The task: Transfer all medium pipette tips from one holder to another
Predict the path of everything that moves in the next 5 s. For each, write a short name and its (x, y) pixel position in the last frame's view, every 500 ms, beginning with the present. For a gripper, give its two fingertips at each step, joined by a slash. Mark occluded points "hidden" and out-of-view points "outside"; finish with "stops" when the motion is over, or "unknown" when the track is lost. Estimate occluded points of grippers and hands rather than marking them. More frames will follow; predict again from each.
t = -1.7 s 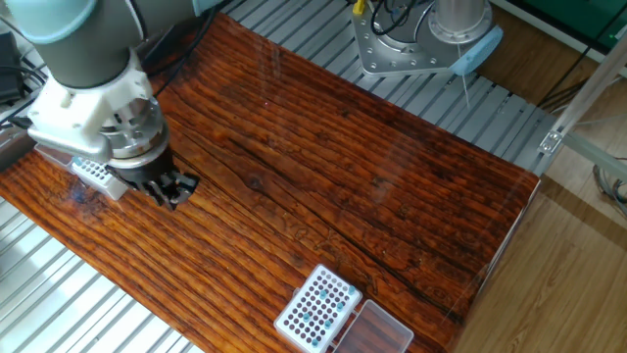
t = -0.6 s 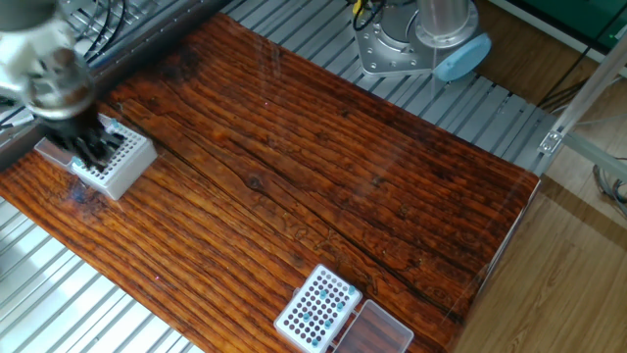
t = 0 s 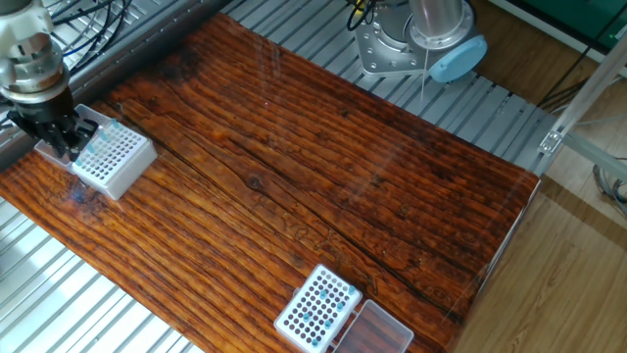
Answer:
gripper: (78, 159)/(63, 155) (79, 162)/(64, 158) (82, 163)/(68, 160) (82, 162)/(68, 158) (82, 163)/(68, 159) (82, 164)/(68, 160) (82, 165)/(69, 161) (82, 165)/(74, 163) (80, 163)/(75, 162) (77, 161)/(71, 159) (71, 156)/(65, 155)

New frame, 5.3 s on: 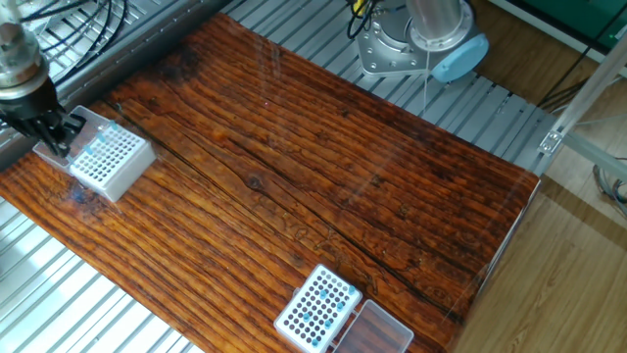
blue pipette tip: (67, 163) (66, 164) (108, 196) (151, 223) (167, 233) (215, 250) (268, 268) (282, 265) (300, 254) (310, 256) (316, 262)
gripper: (68, 154)/(61, 152) (67, 156)/(60, 154) (103, 184)/(98, 183) (159, 220)/(158, 219) (159, 223)/(158, 223) (214, 239)/(213, 239) (270, 261)/(269, 261) (283, 257)/(282, 256) (304, 244)/(303, 243) (313, 249)/(312, 249) (319, 258)/(318, 257)

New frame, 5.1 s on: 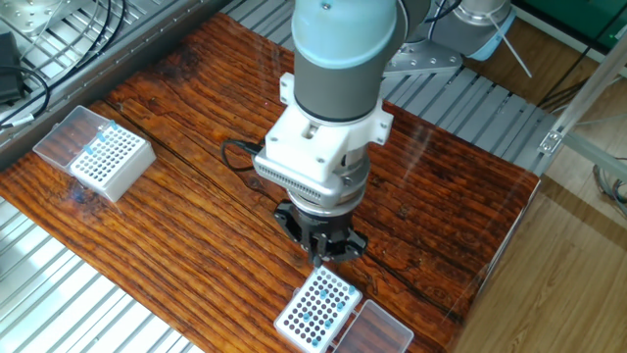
gripper: (320, 258)/(319, 258) (323, 262)/(322, 262) (325, 260)/(324, 260) (328, 258)/(327, 258) (329, 258)/(328, 257) (330, 259)/(329, 258) (339, 263)/(320, 253) (340, 264)/(317, 253) (295, 254)/(272, 246) (250, 238)/(228, 232) (239, 230)/(226, 223)

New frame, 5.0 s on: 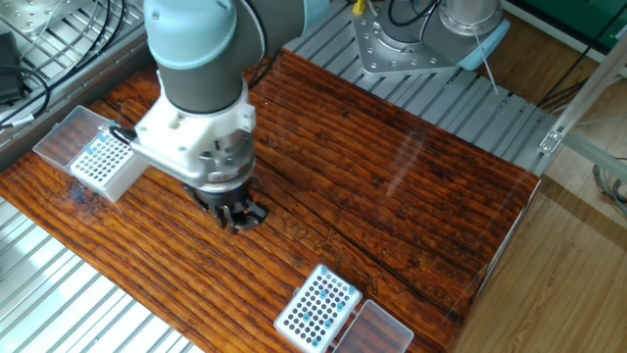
gripper: (238, 230)/(226, 223) (198, 216)/(179, 206) (157, 183)/(122, 170) (140, 166)/(106, 155) (142, 169)/(115, 159) (137, 170)/(119, 159) (109, 154)/(89, 143) (99, 153)/(79, 143) (93, 156)/(74, 147) (95, 154)/(76, 146) (97, 153)/(81, 146)

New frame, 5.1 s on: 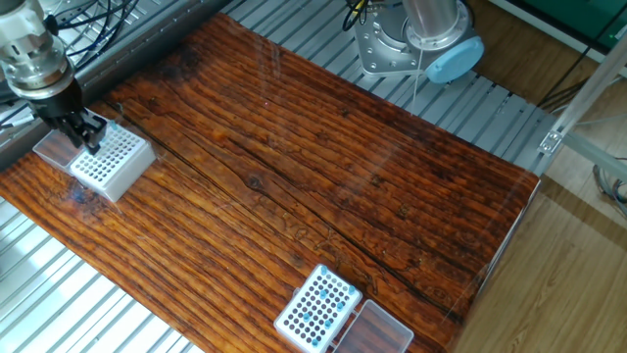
blue pipette tip: (89, 150) (89, 150) (89, 150) (88, 150) (86, 150) (82, 147) (88, 150) (96, 156) (117, 175) (165, 216) (204, 245)
gripper: (97, 153)/(81, 146) (96, 153)/(82, 147) (95, 153)/(87, 149) (92, 152)/(89, 151) (86, 148)/(85, 147) (78, 139)/(77, 139) (83, 139)/(82, 139) (102, 147)/(101, 146) (96, 153)/(96, 152) (138, 194)/(138, 193) (201, 226)/(200, 226)

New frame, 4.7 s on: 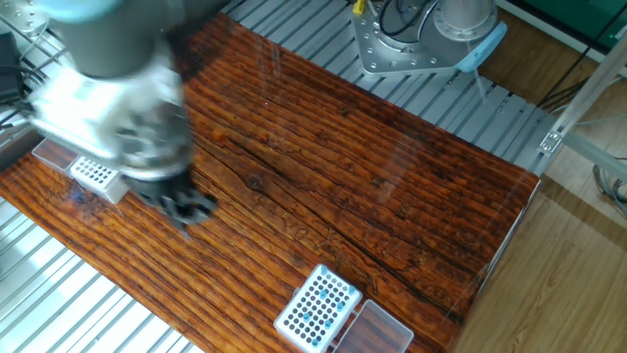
blue pipette tip: (184, 232) (216, 253) (249, 273) (283, 288) (304, 291) (309, 288) (311, 285) (312, 283) stops
gripper: (183, 221)/(183, 221) (214, 230)/(213, 230) (247, 259)/(246, 259) (295, 285)/(294, 284) (309, 284)/(308, 283) (311, 280)/(310, 280) (310, 281)/(310, 281) (312, 278)/(311, 278) (316, 275)/(315, 275) stops

